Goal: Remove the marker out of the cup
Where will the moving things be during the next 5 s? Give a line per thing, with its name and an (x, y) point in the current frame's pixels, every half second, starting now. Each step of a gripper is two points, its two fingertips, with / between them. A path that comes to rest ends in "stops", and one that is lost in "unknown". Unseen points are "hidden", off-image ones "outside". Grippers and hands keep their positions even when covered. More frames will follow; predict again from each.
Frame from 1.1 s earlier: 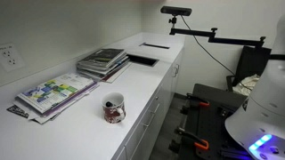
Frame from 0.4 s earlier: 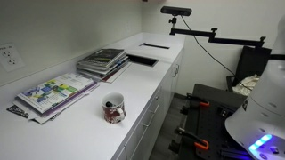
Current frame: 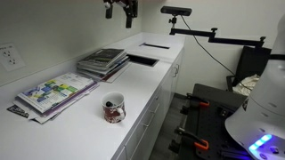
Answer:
black-capped marker: (111, 107) (111, 107) (111, 107) (111, 107) (111, 107) (111, 107) (111, 107) (110, 107) (108, 102) (106, 95) (110, 82)
gripper: (127, 27)/(109, 18) (115, 47)/(95, 41) (120, 64)/(98, 63) (123, 86)/(99, 89) (122, 85)/(99, 88) (118, 94)/(100, 96) (112, 98)/(106, 99) (116, 104)/(105, 106) (112, 106)/(107, 106) (107, 97)/(102, 97) (113, 82)/(109, 82)

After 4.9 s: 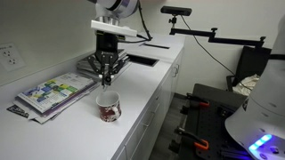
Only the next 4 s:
black-capped marker: (106, 83) (119, 78) (124, 78) (129, 77) (136, 78) (136, 79) (133, 79) (132, 81) (132, 81)
gripper: (108, 85)/(104, 85) (121, 78)/(117, 78) (126, 79)/(123, 79) (131, 77)/(128, 76) (140, 79)/(138, 78) (138, 79)/(137, 78) (135, 78)/(133, 77) (135, 74)/(128, 71) (131, 66)/(120, 61)

